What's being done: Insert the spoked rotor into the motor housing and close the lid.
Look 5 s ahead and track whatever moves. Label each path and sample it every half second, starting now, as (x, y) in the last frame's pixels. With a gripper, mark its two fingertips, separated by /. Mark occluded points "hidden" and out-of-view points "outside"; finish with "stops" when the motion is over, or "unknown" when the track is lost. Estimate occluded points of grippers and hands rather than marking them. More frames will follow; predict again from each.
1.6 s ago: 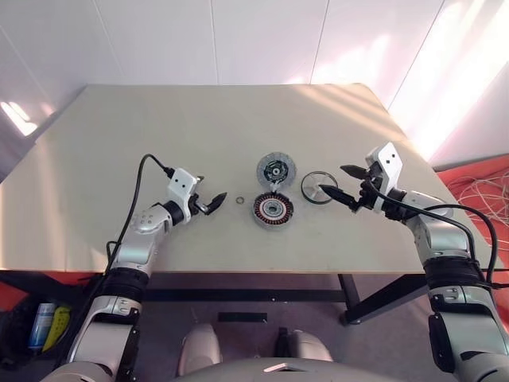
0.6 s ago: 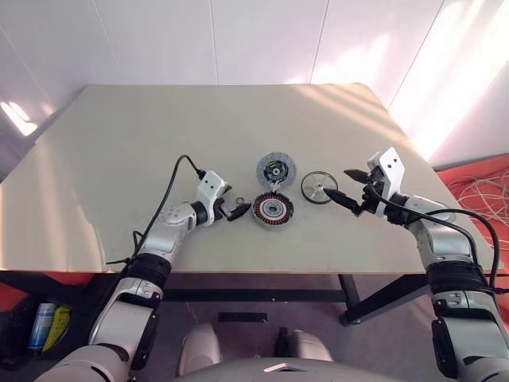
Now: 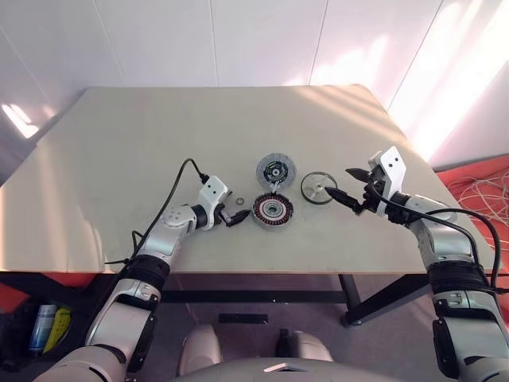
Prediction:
small metal ring bearing: (240, 201) (240, 201) (239, 202) (237, 200) (221, 189) (232, 190) (262, 201) (272, 208) stops
left gripper: (233, 192)/(251, 211) (234, 194)/(248, 209) (235, 196)/(246, 207) (235, 197)/(241, 202) (221, 187)/(225, 190) (231, 187)/(235, 192) (260, 198)/(262, 204) (270, 205)/(272, 210) (273, 207)/(275, 212) stops

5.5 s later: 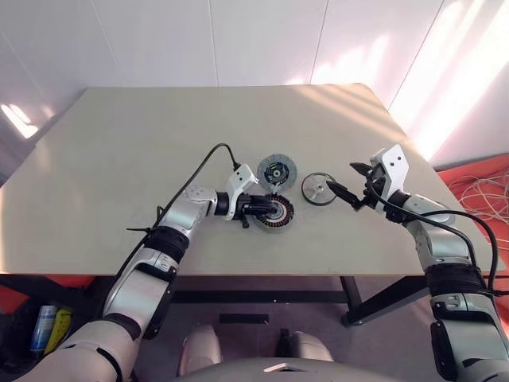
left gripper: (275, 207)/(277, 211) (274, 207)/(276, 211) (273, 192)/(275, 197) (278, 200)/(280, 202) (274, 207)/(275, 210) (272, 201)/(273, 204) (280, 209)/(281, 212) (286, 197)/(287, 200) (287, 192)/(287, 195) (274, 207)/(275, 210) (279, 200)/(279, 203)

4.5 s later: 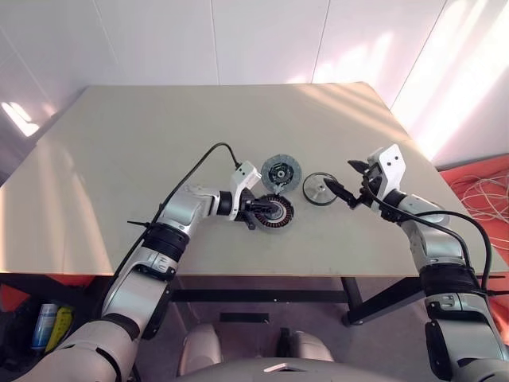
left gripper: (274, 207)/(275, 210) (279, 200)/(279, 203) (283, 194)/(284, 196) (277, 183)/(278, 186) (246, 162)/(247, 164) (240, 167)/(241, 168) (236, 165)/(238, 166) (234, 165)/(235, 166) (234, 166)/(235, 167) (235, 167)/(235, 169) (238, 169)/(238, 171)
right gripper: (348, 162)/(324, 178) (348, 161)/(324, 178) (348, 161)/(324, 178) (347, 162)/(323, 179) (332, 173)/(312, 188) (296, 185)/(287, 195) (271, 191)/(270, 194) (269, 196)/(268, 199) (269, 192)/(268, 195) (309, 179)/(309, 181) (351, 177)/(350, 179)

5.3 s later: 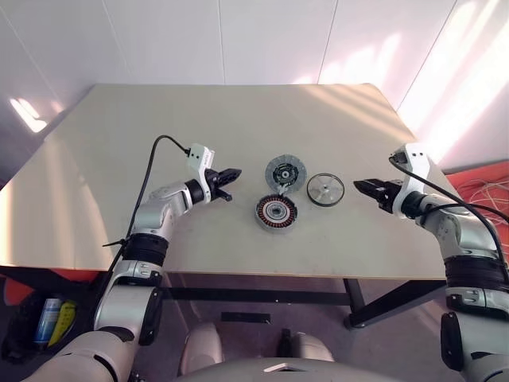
spoked metal rotor: (325, 190) (328, 191) (340, 180) (351, 169) (305, 173) (284, 199) (284, 206) (284, 208) (282, 208) (283, 212) (282, 213)
right gripper: (354, 181)/(353, 183) (339, 193)/(340, 197) (348, 183)/(348, 186) (356, 173)/(357, 176) (315, 176)/(316, 180) (293, 198)/(293, 201) (292, 205)/(292, 208) (292, 206)/(292, 209) (286, 201)/(286, 205) (288, 193)/(288, 195) (295, 186)/(292, 189)

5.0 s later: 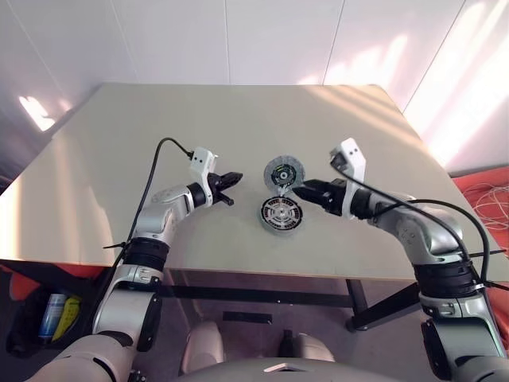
spoked metal rotor: (282, 213) (282, 213) (282, 213) (280, 213) (279, 213) (277, 213) (275, 213) (272, 211) (269, 207) (259, 190) (263, 191)
round motor housing with copper coils: (282, 216) (282, 216) (282, 216) (280, 216) (279, 216) (277, 216) (275, 216) (271, 214) (268, 209) (258, 193) (260, 194)
round grey lid with circuit board: (284, 175) (284, 175) (285, 176) (282, 175) (282, 175) (280, 175) (277, 175) (277, 173) (278, 171) (282, 170) (290, 194)
left gripper: (242, 174)/(243, 175) (241, 173)/(241, 174) (239, 172)/(240, 173) (240, 173)/(240, 175) (241, 174)/(242, 176) (242, 174)/(242, 176) (241, 174)/(241, 177) (240, 174)/(240, 175) (240, 173)/(241, 175) (237, 173)/(238, 175) (224, 173)/(225, 175)
right gripper: (295, 186)/(292, 189) (293, 188)/(291, 191) (291, 189)/(290, 192) (296, 199)/(299, 212) (293, 213)/(298, 240) (291, 210)/(302, 240) (288, 207)/(302, 237) (283, 207)/(291, 224) (279, 204)/(283, 217) (264, 194)/(263, 207) (262, 200)/(259, 209)

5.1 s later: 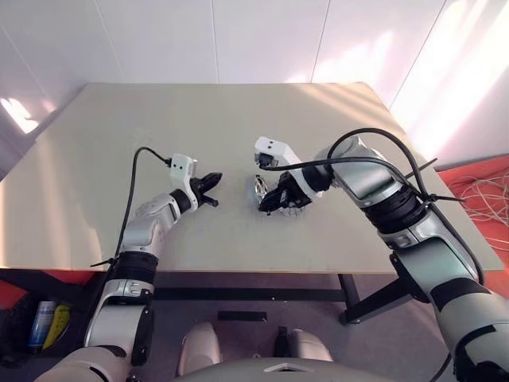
spoked metal rotor: (263, 191) (251, 201) (243, 207) (244, 207) (247, 207) (243, 207) (246, 207) stops
round motor housing with copper coils: (261, 194) (250, 204) (243, 210) (244, 210) (246, 210) (243, 210) (246, 210) stops
round grey lid with circuit board: (291, 199) (289, 199) (275, 197) (280, 195) (283, 195) (279, 194) (282, 196) (281, 195) (277, 197) (259, 204) (254, 205)
left gripper: (221, 173)/(222, 175) (212, 173)/(212, 175) (209, 170)/(210, 173) (211, 168)/(212, 170) (221, 171)/(222, 174) (228, 173)/(229, 176) (226, 179)/(227, 181) (227, 180)/(227, 182) (220, 175)/(220, 177) (208, 164)/(208, 166) (208, 163)/(209, 165)
right gripper: (262, 201)/(258, 209) (240, 205)/(238, 209) (235, 207)/(233, 210) (238, 170)/(237, 173) (318, 152)/(316, 155) (289, 203)/(288, 207) (271, 183)/(270, 186) (298, 169)/(297, 172) (285, 178)/(284, 181) (259, 189)/(258, 193) (244, 188)/(243, 191)

